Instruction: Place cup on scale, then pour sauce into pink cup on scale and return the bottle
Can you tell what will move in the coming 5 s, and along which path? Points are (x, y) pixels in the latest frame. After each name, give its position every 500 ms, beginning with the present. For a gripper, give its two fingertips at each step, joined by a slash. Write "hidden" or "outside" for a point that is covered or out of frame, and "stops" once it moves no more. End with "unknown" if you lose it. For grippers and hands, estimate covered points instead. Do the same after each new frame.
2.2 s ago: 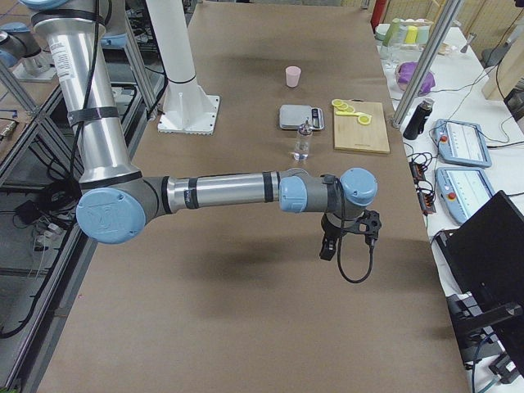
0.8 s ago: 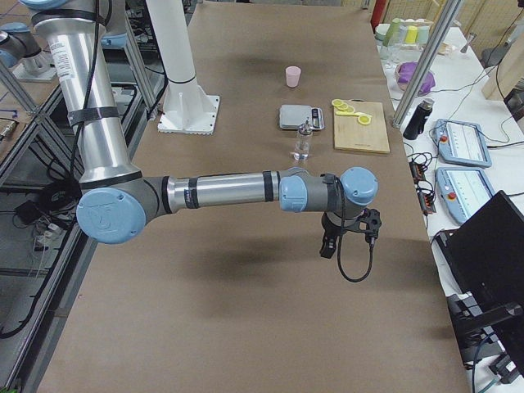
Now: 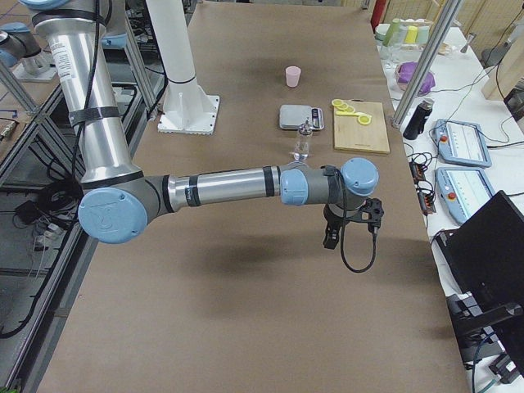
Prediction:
pink cup: (292, 76) (292, 76) (292, 76) (292, 76) (292, 76) (292, 76) (295, 74) (297, 75) (302, 85) (306, 94) (303, 98)
robot's left gripper: outside/(318, 3) (314, 16)/(314, 25) (304, 41)/(306, 49) (298, 53)/(300, 61) (296, 61)/(298, 69) (295, 65)/(296, 73) (295, 71)/(296, 72) (297, 65)/(297, 65) (304, 70)/(304, 70) (304, 88)/(304, 88) (301, 93)/(301, 94)
robot's right gripper: (330, 217)/(326, 243) (335, 204)/(333, 230) (341, 196)/(342, 222) (343, 200)/(346, 226) (344, 202)/(348, 229) (345, 201)/(349, 227) (345, 200)/(350, 226) (348, 195)/(353, 221) (348, 189)/(356, 213) stops

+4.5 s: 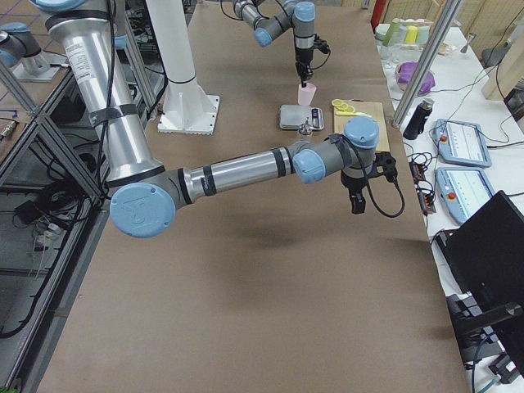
pink cup: (306, 94) (303, 98) (300, 102) stops
robot's left gripper: (304, 88)/(304, 88) (301, 93)/(301, 94) (298, 96)/(298, 96) (296, 97)/(297, 98) (295, 87)/(300, 93) (295, 65)/(302, 74) (295, 59)/(302, 67) stops
robot's right gripper: (348, 188)/(355, 212) (347, 186)/(354, 210) (346, 185)/(353, 209) (346, 185)/(353, 208) (346, 171)/(353, 193) (329, 138)/(334, 157) (311, 117)/(315, 135) (287, 109)/(289, 125) (281, 120)/(283, 134) (284, 134)/(286, 148) (291, 139)/(294, 152)

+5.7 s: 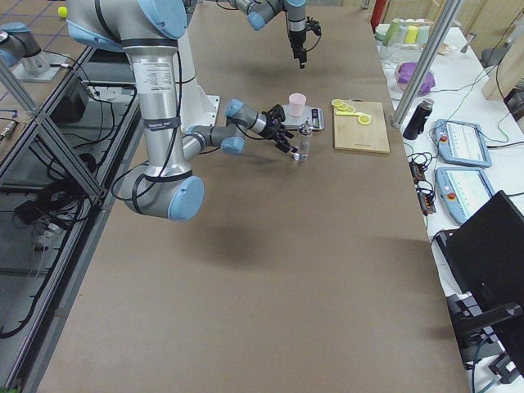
clear glass sauce bottle: (303, 142) (303, 142) (303, 142) (303, 142) (305, 140) (309, 134) (307, 126) (304, 118) (305, 115) (307, 112) (308, 109)
robot's right gripper: (293, 138)/(297, 151) (297, 137)/(300, 150) (303, 139)/(306, 152) (305, 138)/(308, 151) (307, 138)/(310, 148) (312, 131)/(316, 139) (314, 128)/(319, 130) (306, 120)/(311, 115) (308, 121)/(312, 112) (311, 116)/(315, 106) (314, 114)/(317, 101)

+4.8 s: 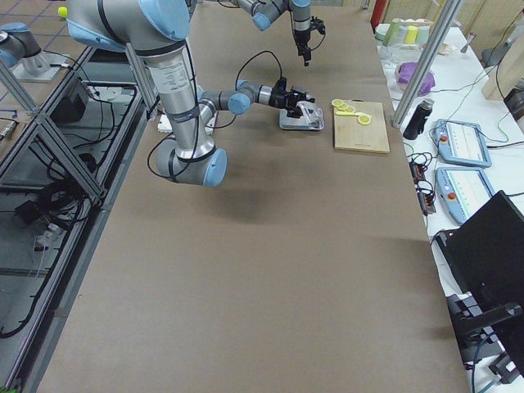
clear glass sauce bottle: (308, 111) (309, 107) (310, 103) (312, 109) (315, 113) (318, 116) (315, 129) (314, 137) (313, 142) (312, 144) (311, 146)
robot's right gripper: (313, 115)/(316, 103) (315, 112)/(317, 99) (316, 108)/(317, 94) (316, 111)/(318, 99) (320, 111)/(324, 102) (322, 116)/(327, 115) (318, 130)/(322, 136) (319, 131)/(321, 141) (319, 139)/(321, 148) (318, 140)/(320, 149) (318, 142)/(320, 152)

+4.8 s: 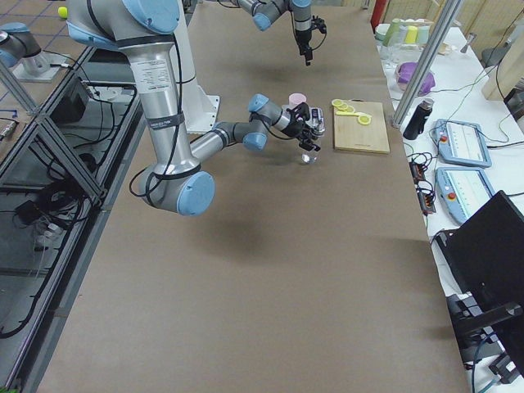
robot's left gripper: (302, 56)/(308, 66) (302, 57)/(308, 66) (302, 57)/(308, 67) (302, 57)/(308, 67) (302, 57)/(308, 67) (302, 57)/(308, 67) (302, 58)/(308, 67) (299, 64)/(304, 74) (292, 74)/(296, 84) (295, 80)/(300, 90) (303, 75)/(308, 84)
robot's right gripper: (318, 141)/(320, 150) (318, 144)/(320, 154) (318, 144)/(320, 154) (316, 138)/(319, 152) (311, 130)/(314, 144) (306, 133)/(309, 147) (308, 136)/(312, 152) (327, 148)/(333, 166) (340, 184)/(348, 206) (344, 199)/(350, 225) (341, 210)/(345, 237)

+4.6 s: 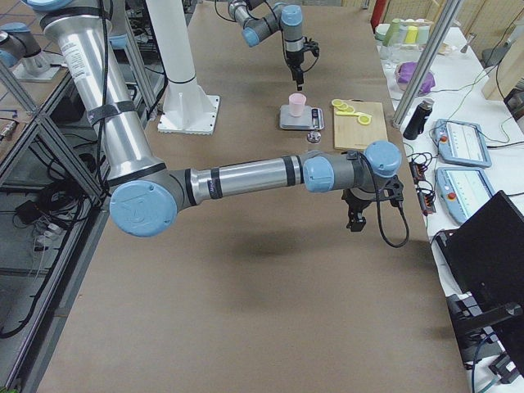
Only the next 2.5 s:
robot's left gripper: (296, 82)/(301, 91) (308, 66)/(313, 76) (326, 19)/(326, 30) outside outside/(311, 1) outside/(305, 0)
robot's right gripper: (344, 201)/(349, 227) (338, 216)/(341, 243) (328, 232)/(332, 259) (328, 237)/(334, 265) (325, 243)/(330, 271) (324, 245)/(327, 274)

